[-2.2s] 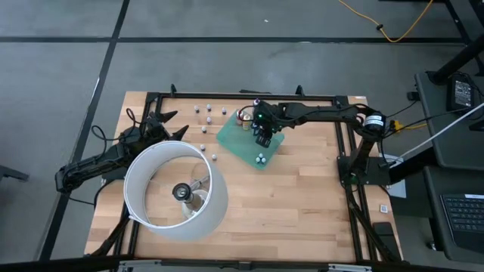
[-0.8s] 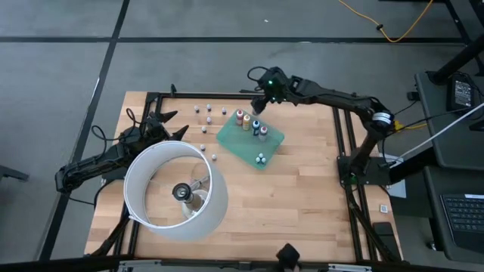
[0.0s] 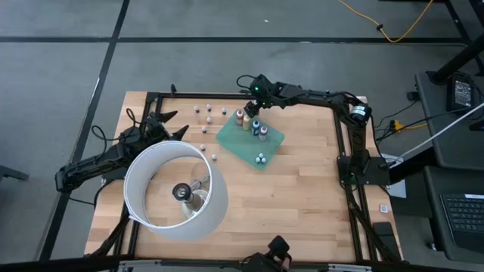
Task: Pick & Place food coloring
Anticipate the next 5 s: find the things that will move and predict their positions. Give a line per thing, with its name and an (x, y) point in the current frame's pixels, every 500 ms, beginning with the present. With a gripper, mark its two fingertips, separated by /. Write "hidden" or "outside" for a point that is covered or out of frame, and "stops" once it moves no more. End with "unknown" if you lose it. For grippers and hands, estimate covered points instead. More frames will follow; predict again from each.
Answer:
robot's right gripper: (250, 107)/(260, 99) (250, 108)/(260, 100) (252, 107)/(258, 102) (256, 103)/(259, 100) (267, 104)/(271, 100) (274, 120)/(278, 116) (269, 139)/(272, 135) (268, 140)/(271, 136) (265, 137)/(271, 130) (265, 124)/(273, 115) (282, 119)/(289, 106)

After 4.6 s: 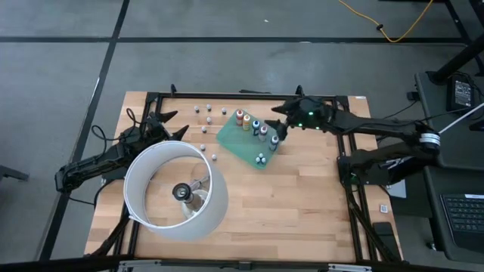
robot's right gripper: (265, 121)/(272, 111) (288, 121)/(296, 109) (295, 126)/(302, 114) (303, 118)/(312, 109) (308, 113)/(319, 105) (315, 109)/(326, 102) (325, 107)/(334, 99) stops

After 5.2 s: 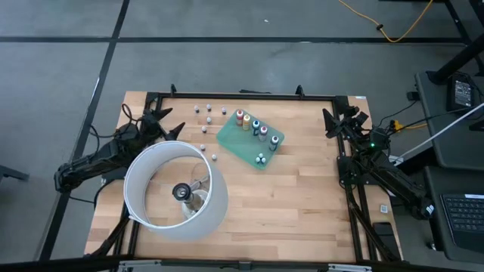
robot's left gripper: (172, 108)/(184, 122) (176, 97)/(192, 103) (191, 97)/(208, 95) (203, 119)/(222, 115) (205, 144)/(225, 142) (204, 153)/(224, 154) (204, 155)/(223, 156) (206, 158)/(224, 157) (208, 157)/(221, 156) (211, 156)/(217, 155) (213, 157)/(216, 157)

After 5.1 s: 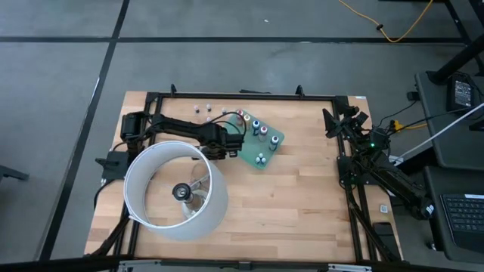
robot's left gripper: (214, 157)/(217, 157) (225, 148)/(228, 148) (232, 139)/(235, 140) (240, 136)/(242, 137) (243, 136)/(244, 139) (252, 143)/(253, 145) (253, 149)/(254, 151) (255, 153)/(255, 155) (254, 154)/(256, 159) (258, 144)/(260, 152) (250, 130)/(256, 143)

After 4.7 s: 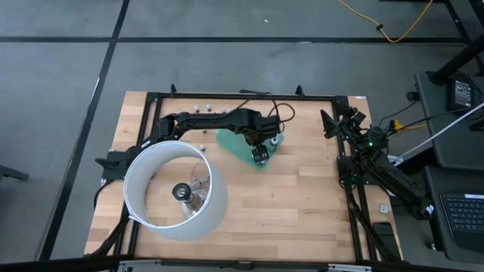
robot's left gripper: (257, 138)/(261, 150) (245, 122)/(253, 133) (228, 101)/(241, 108) (213, 99)/(227, 104) (208, 108)/(222, 110) (204, 117)/(217, 119) (202, 121)/(215, 122) (205, 119)/(212, 120) (209, 120)/(211, 120) (214, 110)/(216, 110) (220, 96)/(223, 97)

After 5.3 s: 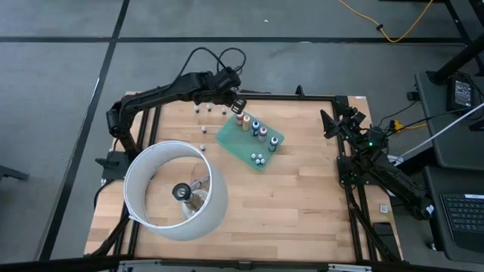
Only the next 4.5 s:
robot's left gripper: (230, 94)/(233, 96) (243, 116)/(244, 118) (245, 132)/(245, 135) (248, 143)/(248, 146) (251, 147)/(251, 150) (251, 147)/(251, 151) (250, 144)/(250, 150) (246, 129)/(251, 140) (235, 102)/(248, 112) (221, 88)/(236, 88)

